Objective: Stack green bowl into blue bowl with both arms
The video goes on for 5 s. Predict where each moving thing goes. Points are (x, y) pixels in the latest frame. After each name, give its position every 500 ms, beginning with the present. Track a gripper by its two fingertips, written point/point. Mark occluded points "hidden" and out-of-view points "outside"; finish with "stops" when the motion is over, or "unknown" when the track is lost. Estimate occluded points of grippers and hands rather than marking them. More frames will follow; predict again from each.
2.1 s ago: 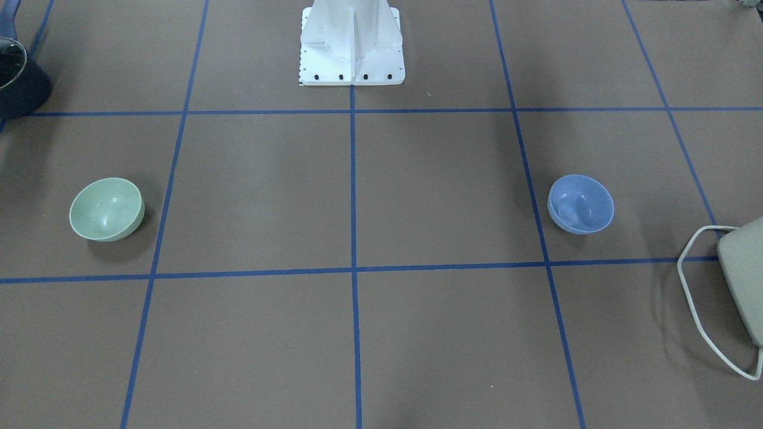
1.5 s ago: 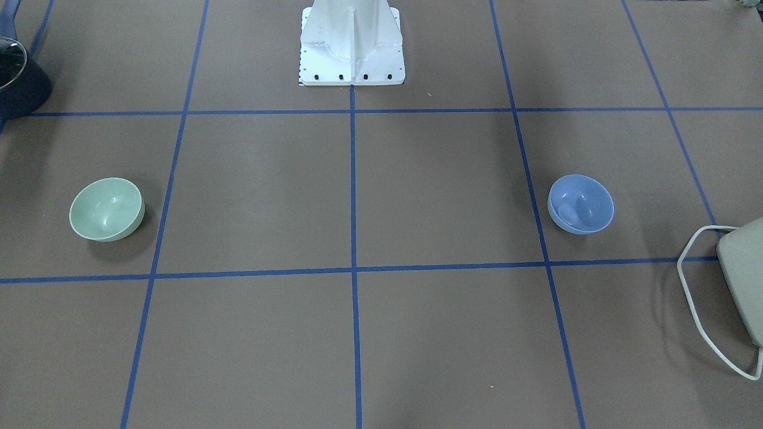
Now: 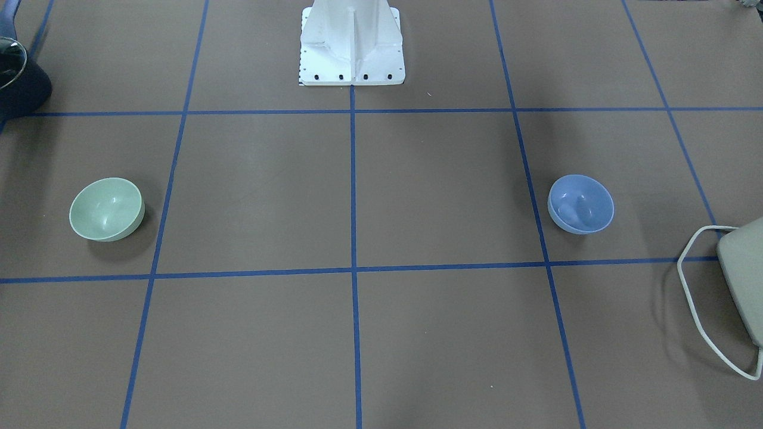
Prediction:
blue bowl: (581, 204) (581, 204) (579, 204) (572, 204) (566, 204) (507, 199) (403, 190) (349, 186) stops
robot's left gripper: outside (726, 180)/(684, 162) (659, 199)/(618, 189) (627, 220)/(595, 212) (600, 219)/(596, 217) (545, 214)/(543, 214) (430, 198)/(428, 198) (379, 195)/(377, 195) (382, 196)/(372, 195) (444, 187)/(401, 178) (616, 178)/(568, 162)
robot's right gripper: outside outside (1, 194)/outside (2, 195)/outside (3, 195)/outside (3, 196)/outside (3, 196)/outside (3, 196)/outside (4, 196)/outside (5, 195)/outside (16, 192)/outside

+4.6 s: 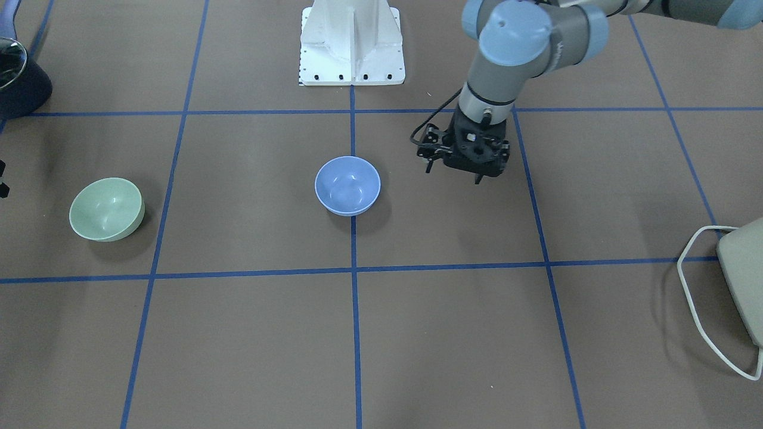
green bowl: (107, 210) (107, 210) (107, 210) (107, 209) (106, 208) (104, 207) (159, 199) (241, 188) (323, 176) (356, 174) (352, 178)
robot's left gripper: (477, 183)/(432, 173) (684, 175)/(634, 158) outside outside outside outside outside outside stops
robot's right gripper: (6, 195)/outside (22, 191)/outside (47, 191)/outside (73, 201)/(25, 215) (83, 208)/(48, 219) (77, 219)/(72, 220) (96, 222)/(93, 223) (200, 218)/(198, 218) (309, 184)/(307, 184) (327, 169)/(325, 169) (322, 175)/(320, 175)

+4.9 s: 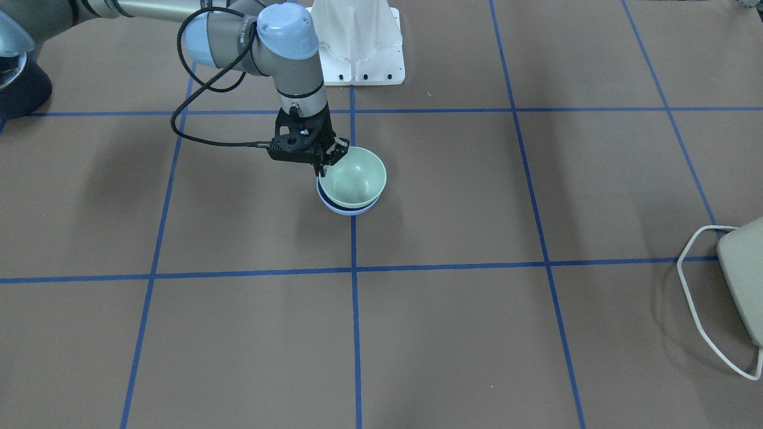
robot's right gripper: (323, 174)/(321, 174) (321, 178)/(318, 178) (321, 180)/(319, 179) (314, 194)/(299, 192) (275, 220)/(229, 217) (161, 241)/(106, 243) outside outside outside stops

